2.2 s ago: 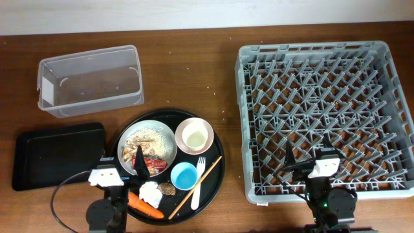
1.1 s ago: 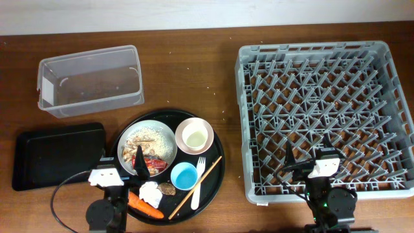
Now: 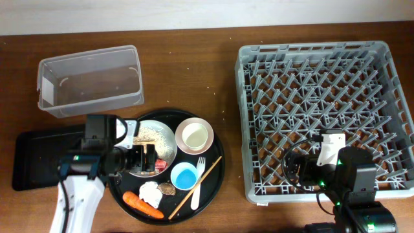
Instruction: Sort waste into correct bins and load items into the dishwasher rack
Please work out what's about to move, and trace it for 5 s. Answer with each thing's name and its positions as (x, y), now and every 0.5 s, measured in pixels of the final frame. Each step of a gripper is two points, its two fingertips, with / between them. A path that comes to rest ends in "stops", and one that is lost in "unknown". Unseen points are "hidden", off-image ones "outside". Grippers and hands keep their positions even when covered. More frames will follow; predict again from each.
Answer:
red wrapper: (150, 164) (150, 164) (147, 162) (135, 139) (120, 111) (107, 88) (107, 89) (106, 90) (107, 91) hidden hidden
crumpled white napkin: (151, 194) (151, 194) (151, 194) (151, 194) (151, 194) (150, 190) (146, 171) (142, 152) (138, 137) hidden hidden
robot's left gripper: (123, 155)/(155, 155) (138, 168)/(156, 153) (147, 158)/(147, 158) (102, 80)/(102, 80) (101, 83)/(119, 71) (136, 181)/(164, 170) (139, 191)/(158, 182) (148, 191)/(148, 191) (116, 106)/(116, 106) (107, 87)/(117, 80) (109, 103)/(120, 96)

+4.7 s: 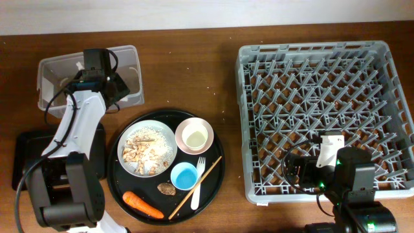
white cup: (195, 136) (195, 136) (195, 136) (195, 136) (189, 138) (189, 138) (189, 138) (196, 130) (228, 106) (235, 116) (237, 119)
robot's left gripper: (108, 96)/(119, 89) (107, 102)/(120, 95) (106, 122)/(121, 115) (164, 134)/(179, 133) (184, 137)/(195, 138) (170, 130)/(183, 132) (172, 134)/(184, 136) (181, 129)/(181, 129) (225, 109)/(225, 109) (225, 119)/(225, 119) (231, 124)/(231, 124)
robot's right gripper: (286, 154)/(318, 153) (286, 154)/(318, 153) (286, 154)/(318, 153) (283, 156)/(316, 155) (283, 158)/(315, 156) (283, 158)/(315, 157) (283, 158)/(315, 157) (283, 157)/(315, 156) (248, 158)/(257, 133) (245, 147)/(253, 125) (246, 139)/(253, 110)

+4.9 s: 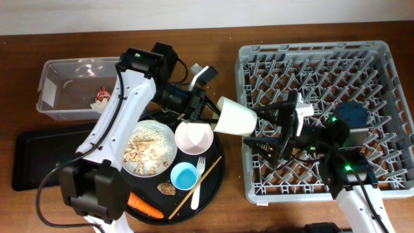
white cup: (235, 118) (243, 124) (243, 122) hidden hidden hidden hidden hidden (378, 154) (376, 155) hidden
robot's left gripper: (227, 121)/(227, 121) (235, 127)/(235, 127) (236, 124)/(236, 124) (222, 124)/(224, 124) (166, 109)/(170, 109) (165, 110)/(168, 110) (165, 111)/(168, 111) (164, 112)/(168, 112) (164, 113)/(168, 113) (159, 131)/(164, 131) (150, 161)/(166, 160)
robot's right gripper: (245, 139)/(253, 111) (246, 141)/(251, 114) (247, 138)/(250, 117) (247, 134)/(251, 117) (266, 118)/(280, 115) (359, 128)/(379, 135) (372, 148)/(389, 158) (357, 126)/(388, 148) (363, 123)/(391, 143) (304, 134)/(334, 142) (299, 156)/(331, 166)

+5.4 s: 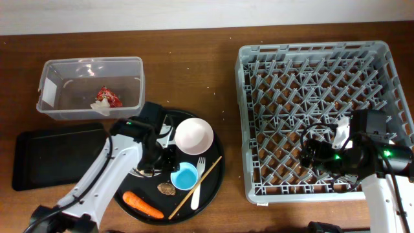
blue cup: (184, 176) (195, 159) (217, 135) (230, 133) (233, 133) (235, 132) (236, 128) (274, 114) (322, 117) (361, 131) (353, 140)
robot's left gripper: (164, 168)/(178, 168) (175, 171)/(175, 171) (210, 127)/(210, 127) (219, 134)/(219, 134) (220, 135)/(220, 135) (222, 131)/(222, 131) (214, 131)/(217, 132) (158, 134)/(164, 132) (153, 136)/(160, 135) stops
robot's right gripper: (300, 156)/(332, 168) (300, 158)/(332, 170) (264, 160)/(272, 143) (239, 153)/(240, 130) (239, 150)/(239, 130) (235, 150)/(235, 134) (234, 145)/(235, 130) (264, 129)/(280, 123) (345, 128)/(365, 134) (354, 132)/(372, 140) (344, 132)/(375, 145)

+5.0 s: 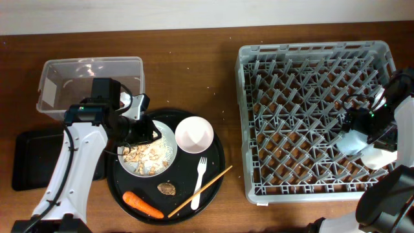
pink bowl: (194, 135) (194, 135) (194, 135) (193, 135) (192, 135) hidden (387, 68) (376, 69) (364, 70) (327, 85) (322, 88)
robot's left gripper: (153, 137)/(160, 135) (151, 137)/(160, 136) (128, 149)/(140, 147) (125, 150)/(138, 147) (125, 150)/(138, 147) (125, 150)/(138, 147) (127, 150)/(139, 147) stops
robot's right gripper: (344, 132)/(375, 145) (320, 124)/(345, 139) (207, 141)/(233, 125) (201, 132)/(215, 129) (220, 128)/(220, 128) (378, 67)/(378, 67) (386, 76)/(387, 76) (378, 74)/(379, 74) (367, 75)/(368, 75) (317, 94)/(328, 90) (303, 100)/(340, 103)

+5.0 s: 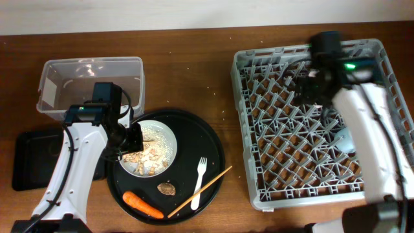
grey plate: (148, 148) (148, 148) (144, 149) (141, 150) (119, 149) (92, 148) (80, 141) (77, 130) (73, 129) (98, 132) (142, 129)
rice and food scraps: (146, 151) (146, 151) (143, 152) (141, 154) (119, 154) (92, 153) (80, 154) (78, 155) stops
robot's left gripper: (128, 150)/(142, 146) (147, 142)/(161, 141) (170, 142)/(181, 141) (172, 143)/(172, 143) (161, 145)/(161, 145) (125, 136)/(125, 136) (99, 125)/(99, 125) (82, 115)/(82, 115) (71, 118)/(71, 118) (76, 119)/(76, 119) (179, 136)/(179, 136)
robot's right gripper: (303, 100)/(340, 103) (265, 134)/(295, 130) (267, 134)/(297, 130) (267, 134)/(297, 130) (267, 134)/(297, 130) (267, 134)/(297, 130) (267, 134)/(297, 130) (267, 134)/(297, 130) (268, 136)/(299, 132) stops

